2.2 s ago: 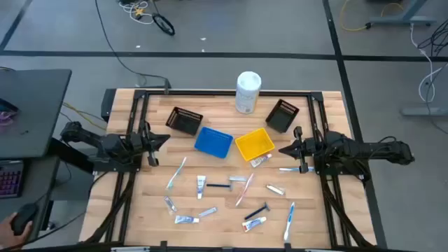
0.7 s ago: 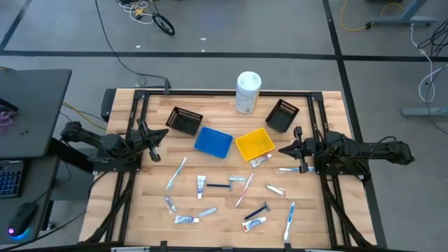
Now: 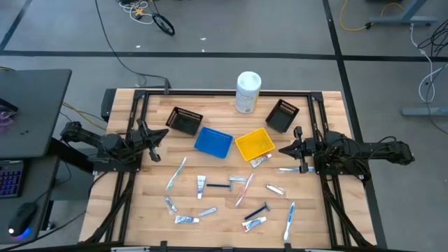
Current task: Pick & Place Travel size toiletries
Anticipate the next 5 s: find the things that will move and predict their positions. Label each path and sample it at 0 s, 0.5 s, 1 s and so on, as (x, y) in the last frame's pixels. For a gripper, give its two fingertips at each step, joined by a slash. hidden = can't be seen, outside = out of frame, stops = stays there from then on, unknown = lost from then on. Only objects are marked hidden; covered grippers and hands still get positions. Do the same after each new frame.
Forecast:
robot's left gripper: (169, 130)/(169, 131) (169, 130)/(169, 131) (169, 131)/(169, 131) (170, 133)/(170, 135) (170, 132)/(172, 137) (170, 131)/(171, 138) (178, 139)/(180, 145) (183, 154)/(185, 160) (181, 163)/(182, 168) (180, 164)/(181, 168) (185, 166)/(185, 166)
robot's right gripper: (279, 151)/(279, 151) (279, 151)/(279, 151) (279, 151)/(279, 151) (279, 151)/(279, 151) (281, 149)/(281, 149) (285, 124)/(285, 124) (285, 123)/(285, 123) (283, 124)/(283, 123) (277, 129)/(279, 125) (274, 131)/(276, 126) (273, 131)/(276, 126)

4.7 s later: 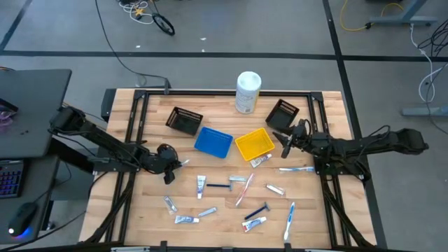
light blue wrapped toothbrush: (175, 168) (183, 165) (186, 148) (188, 131) (190, 118) stops
robot's left gripper: (181, 164)/(181, 167) (190, 160)/(190, 160) (188, 123)/(188, 123) (199, 118)/(199, 118) (198, 115)/(198, 116) (195, 114)/(196, 115) (197, 111)/(198, 117) (206, 147)/(205, 154) (203, 174)/(199, 183) (204, 187)/(196, 195) (205, 184)/(197, 192)

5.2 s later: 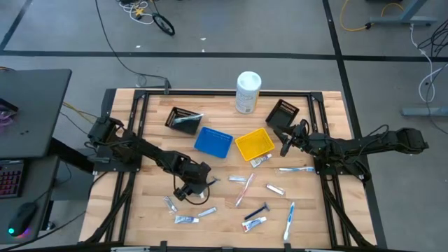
white and blue toothpaste tube: (200, 187) (202, 184) (205, 171) (209, 157) (212, 146) stops
dark blue razor: (208, 185) (217, 181) (218, 179) (218, 177) stops
robot's left gripper: (203, 185)/(197, 191) (202, 182)/(199, 186) (213, 152)/(211, 157) (214, 136)/(214, 142) (214, 137)/(214, 143) (201, 124)/(202, 130) (174, 112)/(175, 118) (177, 114)/(179, 119) (186, 119)/(187, 125) (187, 120)/(188, 125) (188, 125)/(189, 131)
robot's right gripper: (273, 131)/(277, 126) (273, 131)/(277, 126) (273, 130)/(277, 126) (274, 129)/(278, 125) (275, 129)/(278, 124) (273, 130)/(276, 125) (268, 131)/(271, 126) (252, 137)/(253, 131) (229, 159)/(229, 151) (218, 177)/(216, 167) (221, 180)/(220, 171)

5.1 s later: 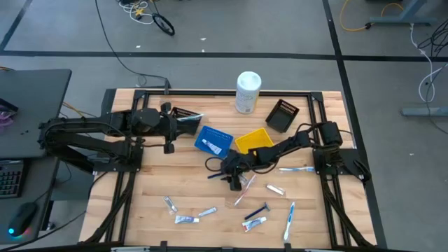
dark blue razor: (220, 174) (230, 164) (239, 154) (249, 145) stops
robot's right gripper: (223, 180)/(222, 171) (222, 175)/(222, 172) (225, 168)/(225, 167) (252, 145)/(252, 143) (257, 144)/(257, 139) (238, 164)/(239, 158) (243, 184)/(245, 179) (240, 180)/(243, 176) (238, 175)/(242, 171) stops

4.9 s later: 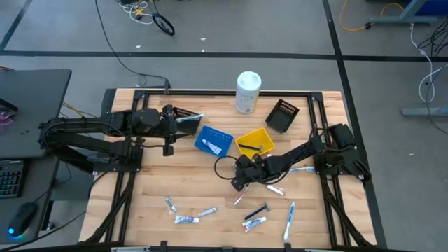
robot's right gripper: (239, 172)/(241, 169) (238, 173)/(239, 171) (259, 134)/(260, 133) (279, 118)/(281, 116) (277, 117)/(283, 114) (247, 120)/(251, 116) (240, 143)/(242, 137) (237, 154)/(239, 149) (237, 156)/(239, 150) (239, 168)/(239, 162) (244, 188)/(242, 181)

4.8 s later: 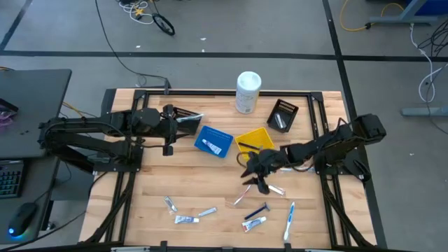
pink wrapped toothbrush: (246, 190) (246, 190) (246, 191) (236, 182) (224, 165) (223, 154) (222, 153) (221, 152) (217, 147) (207, 136) (196, 124)
robot's left gripper: (189, 129)/(189, 134) (189, 129)/(189, 134) (192, 126)/(192, 132) (195, 121)/(196, 126) (207, 138)/(206, 144) (216, 146)/(214, 155) (217, 147)/(217, 153) (217, 149)/(217, 151) (215, 148)/(215, 149) (190, 125)/(190, 126) (191, 125)/(192, 127)
robot's right gripper: (243, 184)/(241, 178) (245, 192)/(243, 185) (249, 192)/(247, 185) (245, 188)/(244, 186) (225, 163)/(225, 161) (224, 155)/(224, 154) (224, 154)/(224, 153) (224, 154)/(224, 152) (224, 152)/(225, 146) (228, 141)/(230, 133) (229, 143)/(232, 136)

